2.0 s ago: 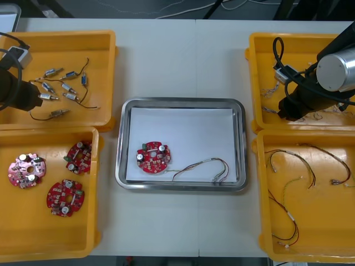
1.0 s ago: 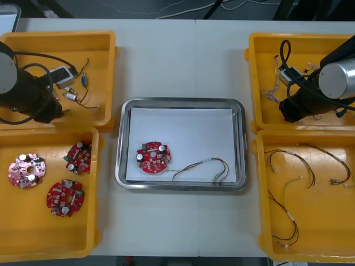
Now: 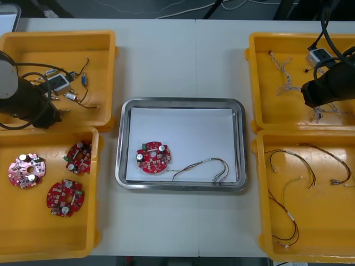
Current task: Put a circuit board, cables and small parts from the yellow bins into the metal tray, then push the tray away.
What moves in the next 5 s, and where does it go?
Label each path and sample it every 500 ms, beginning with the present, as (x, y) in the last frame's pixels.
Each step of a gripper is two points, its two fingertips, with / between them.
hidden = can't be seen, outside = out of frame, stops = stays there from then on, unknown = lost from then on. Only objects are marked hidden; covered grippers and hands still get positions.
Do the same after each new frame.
small silver cylinder with wire: (54, 114) (54, 114) (54, 114) (54, 114) (54, 114) (54, 114) (54, 113) (50, 105) (47, 97) (57, 98) (81, 107)
twisted white cable bundle: (305, 98) (310, 91) (317, 86) (326, 81) (328, 74) (316, 81) (307, 90) (303, 94) stops
robot's left gripper: (59, 120)/(49, 108) (60, 121)/(50, 110) (65, 118)/(55, 108) (65, 118)/(56, 108) (65, 118)/(56, 108) (61, 114)/(59, 111) (61, 113)/(59, 110) (56, 109)/(54, 107) (54, 93)/(50, 91) (61, 90)/(57, 88) (88, 101)/(83, 100)
robot's right gripper: (306, 100)/(306, 100) (314, 92)/(315, 92) (317, 88)/(317, 88) (325, 83)/(326, 83) (326, 76)/(326, 76) (311, 87)/(312, 86) (302, 95)/(302, 94) (300, 96)/(300, 96) stops

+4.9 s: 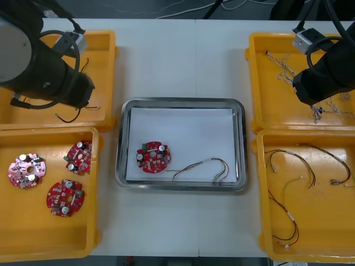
small silver cylinder with wire: (77, 105) (101, 114) (124, 120) (135, 122) (139, 123) stops
twisted white cable bundle: (303, 95) (303, 95) (303, 95) (303, 95) (303, 95) (303, 95) (303, 95) (301, 97) (298, 102) (272, 112) (231, 124)
robot's left gripper: (83, 98)/(78, 97) (104, 110)/(99, 109) (129, 114)/(124, 114) (140, 122)/(136, 122) (145, 122)/(141, 122) (145, 121)/(141, 120) (149, 122)/(136, 120) (156, 124)/(139, 121) (141, 112)/(123, 110) (97, 92)/(77, 92) (54, 83)/(35, 80)
robot's right gripper: (299, 97)/(300, 97) (299, 97)/(300, 97) (299, 97)/(300, 97) (299, 97)/(300, 97) (299, 97)/(300, 97) (299, 97)/(300, 97) (299, 97)/(300, 97) (299, 97)/(300, 97) (298, 101)/(298, 100) (274, 114)/(274, 114) (233, 126)/(234, 126)

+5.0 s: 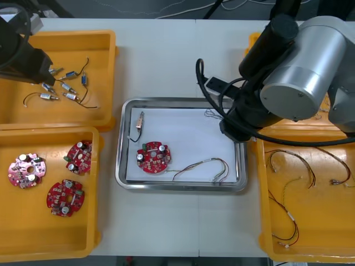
twisted white cable bundle: (231, 124) (207, 127) (206, 127) stops
robot's left gripper: (54, 83)/(35, 80) (36, 85)/(16, 84) (37, 92)/(20, 85) (40, 98)/(27, 87) (41, 110)/(29, 99) (45, 102)/(35, 90) (45, 103)/(35, 91) (50, 101)/(40, 90) (53, 102)/(43, 91) (49, 98)/(47, 95) (50, 102)/(48, 100)
robot's right gripper: (233, 126)/(234, 126) (205, 130)/(205, 130) (203, 126)/(203, 126) (198, 138)/(203, 123) (202, 142)/(207, 126) (214, 128)/(224, 114) (233, 111)/(250, 102) (250, 94)/(270, 93) (272, 91)/(292, 93) (288, 105)/(308, 109) (302, 113)/(323, 118)

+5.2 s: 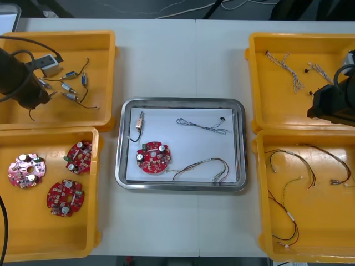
small silver cylinder with wire: (43, 100) (40, 92) (42, 86) (64, 85) (95, 97) (121, 108) (138, 114) (148, 120) (153, 122) stops
robot's left gripper: (48, 100)/(46, 97) (44, 96)/(42, 93) (45, 80)/(42, 78) (68, 82)/(65, 80) (101, 94)/(97, 92) (123, 106)/(119, 105) (143, 112)/(138, 111) (153, 118)/(149, 117) (155, 123)/(151, 122) (156, 125)/(152, 124) (162, 126)/(145, 122)
robot's right gripper: (309, 116)/(330, 121) (324, 127)/(346, 133) (330, 140)/(352, 144) (329, 150)/(350, 154) stops

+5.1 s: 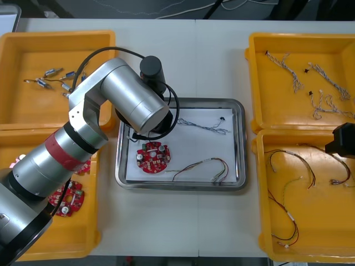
robot's left gripper: (162, 126)/(145, 122) (165, 130)/(147, 126) (137, 123)/(118, 119) (94, 120)/(73, 117) (45, 124)/(24, 118) (29, 129)/(8, 125) (25, 131)/(3, 128) stops
robot's right gripper: (327, 151)/(348, 155) (327, 151)/(348, 155) (327, 151)/(348, 155) (316, 144)/(336, 147) (277, 145)/(295, 139) (241, 161)/(256, 149) (214, 174)/(224, 157) (193, 182)/(199, 165) (185, 194)/(189, 175) (185, 197)/(188, 178) (182, 195)/(185, 179)

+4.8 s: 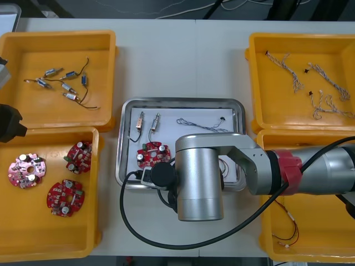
metal tray: (181, 144) (186, 142) (183, 133) (183, 119) (183, 103) (184, 87) (185, 75) (188, 64) (190, 55) (189, 54) (186, 54)
round red circuit board: (154, 157) (158, 151) (155, 142) (156, 132) (157, 117) (157, 102) (160, 90) (163, 78) (166, 68) (165, 67) (162, 67)
multicoloured wire harness: (204, 168) (206, 167) (204, 157) (205, 143) (205, 126) (205, 109) (207, 97) (209, 87) (211, 78) (211, 77) (207, 77)
small silver cylinder with wire: (139, 123) (146, 117) (143, 109) (141, 101) (140, 89) (140, 76) (143, 64) (147, 52) (151, 43) (151, 42) (148, 42)
small silver cylinder with wire: (154, 124) (162, 119) (159, 111) (156, 102) (156, 89) (155, 75) (158, 64) (162, 52) (165, 43) (165, 42) (162, 42)
twisted white cable bundle: (204, 126) (211, 126) (208, 117) (205, 103) (204, 88) (202, 72) (204, 61) (207, 51) (209, 43) (209, 43) (206, 43)
robot's right gripper: (182, 197)/(185, 178) (182, 188)/(184, 182) (181, 177)/(181, 171) (185, 162)/(185, 157) (186, 144)/(186, 140) (187, 126)/(187, 122) (185, 111)/(185, 107) (187, 99)/(187, 95) (192, 90)/(192, 86) (190, 89)/(190, 86) (186, 89)/(186, 86)

